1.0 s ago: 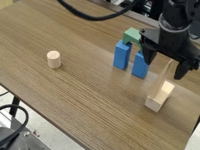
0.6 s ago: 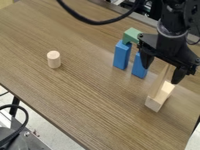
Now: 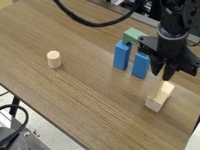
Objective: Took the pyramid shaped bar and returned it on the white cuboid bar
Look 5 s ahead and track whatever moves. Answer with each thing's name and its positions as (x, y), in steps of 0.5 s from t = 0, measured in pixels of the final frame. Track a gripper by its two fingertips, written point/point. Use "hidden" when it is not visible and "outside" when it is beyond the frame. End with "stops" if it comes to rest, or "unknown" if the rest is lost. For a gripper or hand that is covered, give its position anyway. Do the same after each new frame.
pyramid shaped wooden bar: (158, 82) (178, 59) hidden (184, 48) (169, 59) (166, 73) (163, 84) (166, 90) (171, 87) (171, 81) (169, 81)
black robot gripper: (156, 75)/(166, 80) (175, 46)/(186, 51) outside (183, 35)/(193, 40) (168, 49)/(178, 53) (164, 63)/(175, 67) (161, 74)/(171, 78) (164, 80)/(174, 86) (170, 78)/(179, 83) (171, 72)/(180, 77) (169, 71)/(178, 76)

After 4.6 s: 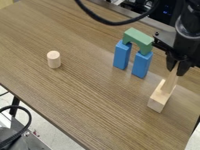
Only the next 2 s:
pyramid shaped wooden bar: (171, 80) (169, 81) (166, 82) (164, 83) (164, 82)
black robot gripper: (170, 70)/(179, 75) (168, 71)/(178, 76) (166, 73)/(175, 78) (161, 75)/(173, 81) (156, 74)/(175, 84)

